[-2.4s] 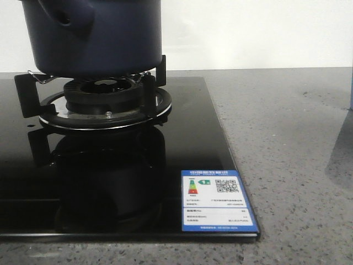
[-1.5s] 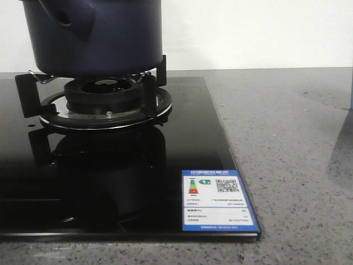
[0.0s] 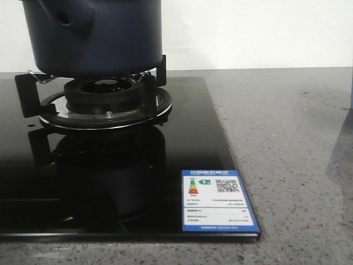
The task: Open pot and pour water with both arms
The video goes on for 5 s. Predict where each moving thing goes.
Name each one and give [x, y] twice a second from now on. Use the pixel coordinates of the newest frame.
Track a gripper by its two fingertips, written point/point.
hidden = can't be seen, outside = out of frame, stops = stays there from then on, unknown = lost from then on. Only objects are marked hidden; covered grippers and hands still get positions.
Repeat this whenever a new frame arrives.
light blue cup: [351, 88] [351, 88] [351, 88] [351, 88] [345, 56] hidden hidden hidden hidden hidden hidden
right gripper: outside outside [338, 68]/[352, 63] [344, 68]/[352, 63] [331, 38]/[352, 34] outside outside outside outside outside outside

